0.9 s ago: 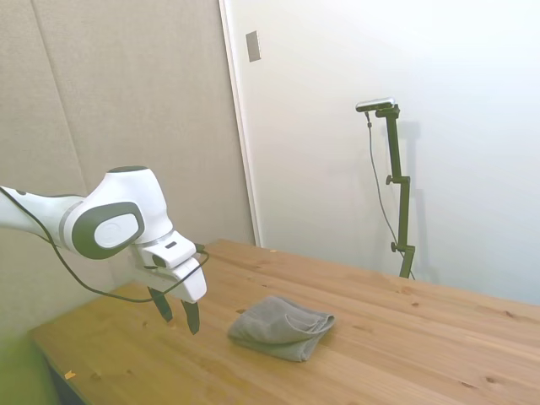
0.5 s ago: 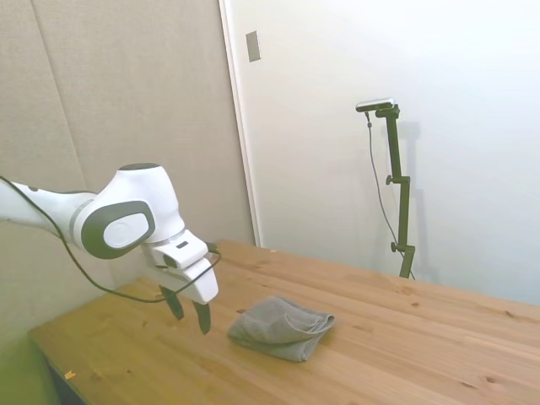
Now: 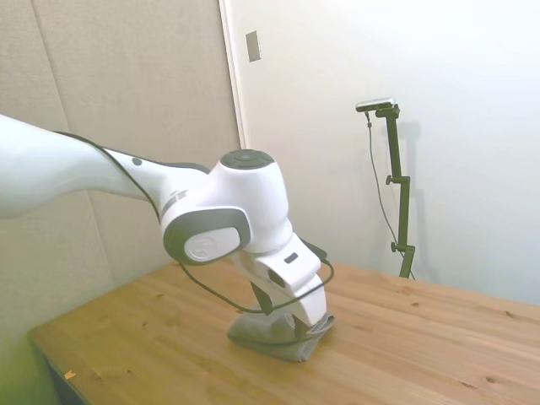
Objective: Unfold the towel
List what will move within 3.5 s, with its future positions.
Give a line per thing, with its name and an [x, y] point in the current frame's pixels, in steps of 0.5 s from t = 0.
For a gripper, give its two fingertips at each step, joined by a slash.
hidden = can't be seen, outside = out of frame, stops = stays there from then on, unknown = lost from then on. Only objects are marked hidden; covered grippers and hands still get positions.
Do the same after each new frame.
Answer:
gray towel: [280, 328] [280, 328] [280, 329] [280, 329] [279, 328] [267, 317] [259, 316] [258, 320]
gripper: [303, 334]/[274, 310] [308, 334]/[280, 311] [303, 333]/[276, 312] [295, 330]/[283, 320] [283, 309]/[281, 307] [232, 268]/[232, 268] [201, 272]/[201, 272] [194, 276]/[192, 276]

